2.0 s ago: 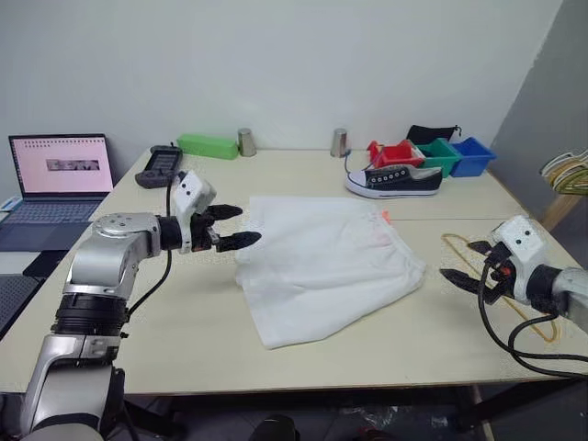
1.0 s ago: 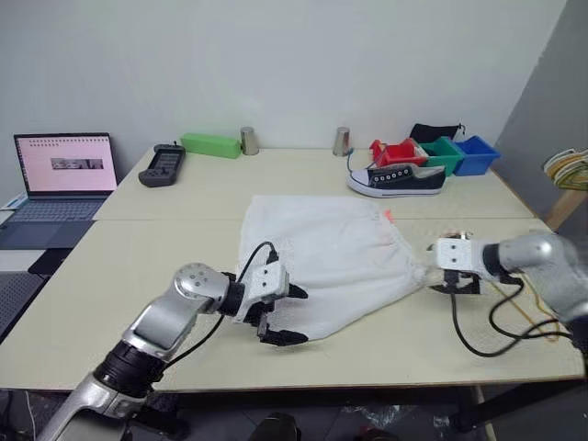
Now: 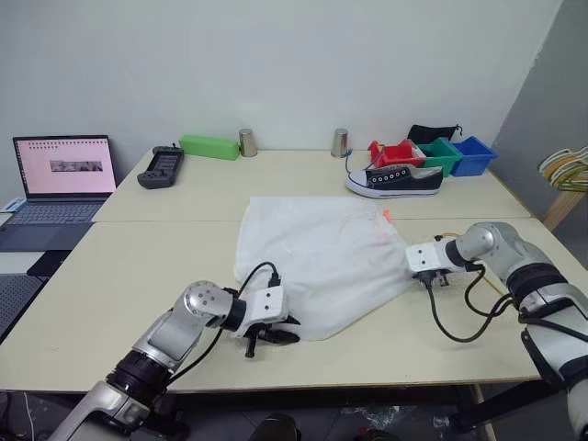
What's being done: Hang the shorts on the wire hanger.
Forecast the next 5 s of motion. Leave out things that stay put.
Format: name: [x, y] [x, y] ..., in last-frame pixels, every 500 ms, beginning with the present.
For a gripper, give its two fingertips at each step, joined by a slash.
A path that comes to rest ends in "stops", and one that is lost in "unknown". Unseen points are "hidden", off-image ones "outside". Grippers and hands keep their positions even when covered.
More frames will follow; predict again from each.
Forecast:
white shorts with orange drawstring: [320, 264] [316, 260] [314, 193] [311, 126] [313, 151] [310, 217] [308, 283] [308, 293] [306, 298] [299, 300] [283, 305]
yellow wire hanger: [506, 281] [506, 281] [517, 282] [527, 283] [529, 283] [522, 283] [516, 283] [516, 283] [516, 283] [507, 279] [483, 267]
left gripper: [300, 324]/[300, 339] [292, 320]/[295, 325] [265, 195]/[267, 200] [237, 70]/[239, 74] [232, 110]/[233, 115] [227, 220]/[227, 226] [223, 331]/[221, 336] [225, 325]/[218, 340] [278, 287]/[270, 320] [368, 245]/[372, 285] [401, 254]/[410, 294]
right gripper: [411, 259]/[412, 277] [402, 264]/[403, 270] [408, 168]/[408, 174] [413, 73]/[412, 78] [404, 128]/[402, 134] [396, 236]/[395, 243] [389, 345]/[388, 352] [392, 355]/[394, 376] [430, 311]/[424, 343] [501, 262]/[476, 286] [542, 280]/[516, 299]

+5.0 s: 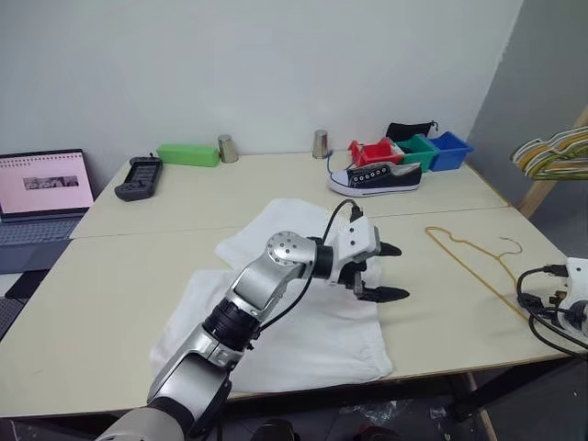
yellow wire hanger: [483, 267] [479, 267] [478, 265] [417, 222] [368, 194] [354, 190] [340, 186] [339, 181] [337, 184] [360, 211] [367, 216]
left gripper: [401, 254]/[410, 294] [396, 247]/[404, 289] [386, 239]/[394, 278] [337, 184]/[349, 219] [310, 161]/[321, 192] [305, 188]/[311, 208] [300, 214]/[302, 224] [298, 217]/[298, 222] [291, 201]/[291, 207] [314, 200]/[313, 206] [322, 202]/[321, 209]
right gripper: [542, 280]/[516, 299] [520, 294]/[513, 299] [510, 298]/[508, 302] [467, 233]/[467, 238] [428, 188]/[429, 193] [416, 179]/[417, 184] [405, 169]/[405, 175] [408, 166]/[400, 183] [421, 173]/[398, 218] [428, 198]/[411, 237] [424, 209]/[413, 232]

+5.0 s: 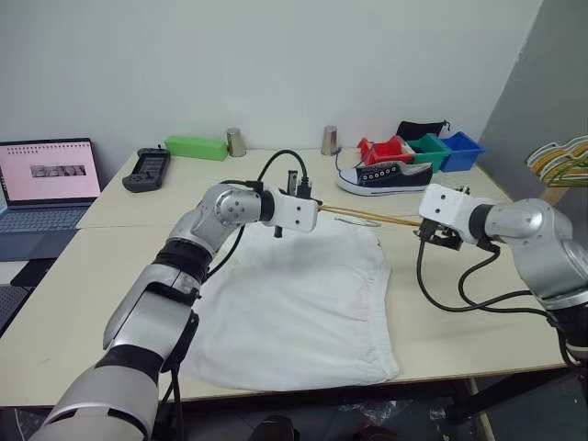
white shorts with orange drawstring: [290, 302] [290, 302] [290, 302] [295, 302] [301, 301] stops
yellow wire hanger: [367, 216] [366, 214] [362, 212] [400, 230] [464, 285] [470, 354] [468, 355] [462, 349] [443, 353] [440, 350] [428, 329]
left gripper: [322, 202]/[321, 209] [320, 203]/[319, 209] [318, 192]/[317, 209] [314, 194]/[317, 231] [318, 224]/[328, 269] [331, 239]/[344, 284] [332, 241]/[344, 287] [333, 243]/[345, 289] [333, 237]/[344, 283] stops
right gripper: [424, 209]/[413, 232] [415, 214]/[413, 222] [416, 218]/[415, 223] [445, 263]/[444, 267] [486, 355]/[484, 358] [501, 438]/[499, 439] [496, 439]/[494, 439] [489, 439]/[487, 439] [462, 435]/[460, 439] [445, 430]/[443, 435] [423, 395]/[422, 400]

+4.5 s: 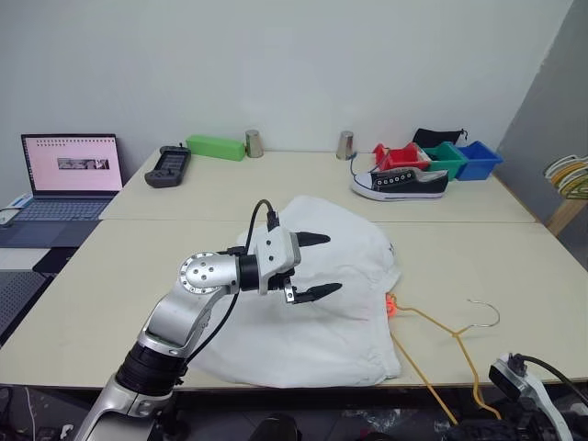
white shorts with orange drawstring: [302, 299] [304, 298] [305, 297] [303, 286] [300, 268] [297, 260] [287, 268] [283, 273] [278, 273] [277, 274] [277, 278]
yellow wire hanger: [440, 350] [428, 329] [417, 307] [403, 269] [383, 216] [358, 187] [341, 193] [331, 192] [327, 197] [331, 198] [334, 209]
left gripper: [331, 239]/[342, 285] [331, 237]/[342, 283] [332, 235]/[342, 281] [323, 207]/[331, 254] [308, 163]/[311, 211] [302, 144]/[300, 188] [302, 163]/[295, 202] [293, 175]/[288, 203] [288, 180]/[287, 187] [293, 182]/[291, 188] [286, 197]/[284, 202]
right gripper: [445, 430]/[443, 435] [423, 395]/[422, 400] [400, 361]/[400, 365] [398, 316]/[397, 320] [400, 261]/[398, 266] [393, 226]/[391, 230] [383, 220]/[381, 225] [377, 215]/[375, 220] [374, 215]/[372, 220] [378, 214]/[376, 220] [400, 220]/[388, 254]

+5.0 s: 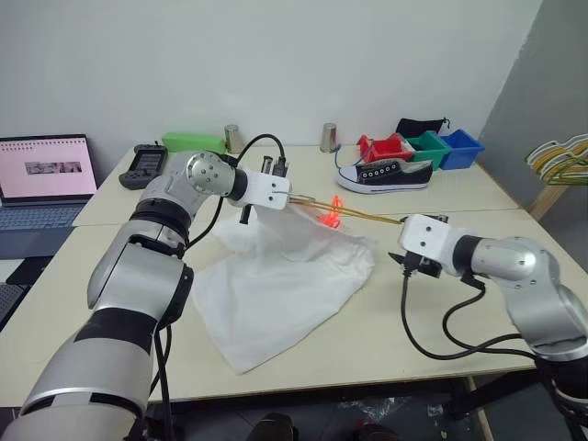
white shorts with orange drawstring: [277, 278] [277, 279] [278, 280] [278, 281] [279, 283] [287, 282] [309, 278] [326, 279] [332, 279] stops
yellow wire hanger: [334, 209] [323, 209] [311, 210] [303, 214] [299, 230] [300, 242] [313, 235] [325, 234] [331, 234] [335, 234] [338, 235]
left gripper: [286, 197]/[284, 202] [278, 210]/[278, 215] [271, 223]/[272, 228] [265, 233]/[267, 237] [259, 242]/[260, 246] [256, 245]/[255, 249] [270, 238]/[269, 242] [287, 236]/[286, 242] [291, 237]/[290, 242] [295, 231]/[292, 242] [301, 217]/[296, 240]
right gripper: [400, 220]/[388, 254] [382, 235]/[375, 257] [365, 251]/[362, 261] [357, 259]/[357, 262] [362, 259]/[363, 262] [361, 258]/[362, 261] [352, 236]/[350, 243] [360, 229]/[351, 247] [364, 227]/[363, 252] [368, 231]/[369, 252] [373, 237]/[373, 251]

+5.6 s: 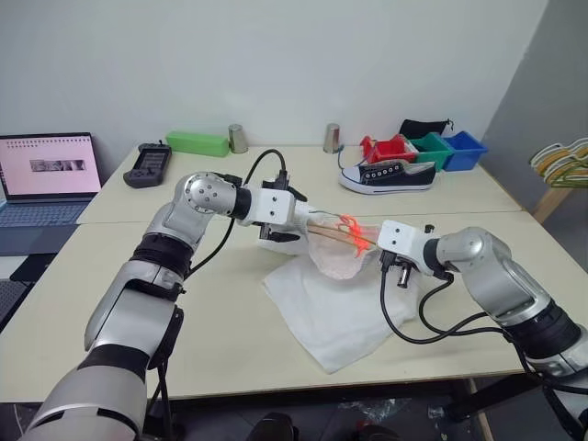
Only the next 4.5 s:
white shorts with orange drawstring: [334, 285] [336, 273] [363, 251] [478, 248] [537, 263] [563, 270] [572, 270] [575, 271] [575, 272] [562, 269]
yellow wire hanger: [342, 235] [370, 220] [429, 201] hidden hidden hidden hidden hidden hidden hidden
left gripper: [308, 200]/[300, 238] [313, 177]/[316, 219] [336, 158]/[350, 200] [420, 148]/[441, 195] [466, 148]/[486, 201] [487, 150]/[502, 208] [488, 154]/[503, 211] [487, 154]/[501, 211] [486, 154]/[499, 211] [446, 136]/[469, 182]
right gripper: [379, 245]/[378, 251] [388, 251]/[386, 256] [414, 252]/[412, 257] [510, 258]/[508, 262] outside outside outside outside outside outside

